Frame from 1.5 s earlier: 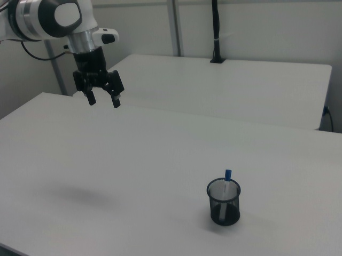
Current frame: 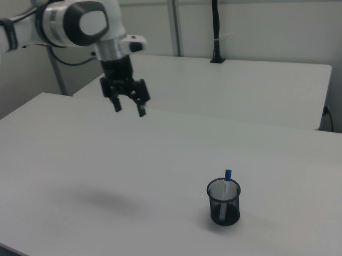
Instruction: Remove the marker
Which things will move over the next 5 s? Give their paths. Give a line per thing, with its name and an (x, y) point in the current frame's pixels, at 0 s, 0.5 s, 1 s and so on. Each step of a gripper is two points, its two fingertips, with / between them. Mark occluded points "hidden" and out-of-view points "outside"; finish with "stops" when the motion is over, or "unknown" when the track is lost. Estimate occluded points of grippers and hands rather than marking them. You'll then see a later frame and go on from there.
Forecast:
blue and white marker: (225, 195) (225, 195) (225, 195) (225, 195) (225, 195) (228, 192) (220, 186) (195, 175) (170, 164) (165, 174) (164, 189)
gripper: (143, 115)/(121, 111) (192, 130)/(166, 125) (229, 159)/(204, 154) (238, 170)/(221, 167) (237, 174)/(226, 173) (235, 176)/(229, 175) (235, 159)/(230, 158) (219, 137)/(213, 137) (178, 138)/(173, 138) (169, 163)/(164, 163) (174, 171)/(160, 169)

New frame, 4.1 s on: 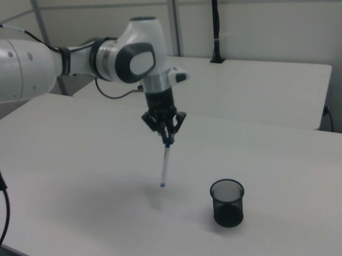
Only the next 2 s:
blue and white marker: (166, 162) (165, 177) (164, 192) (164, 198) (164, 198)
gripper: (174, 142)/(168, 142) (169, 167)/(164, 166) (173, 165)/(156, 162) (134, 123)/(113, 120) (114, 105)/(96, 101)

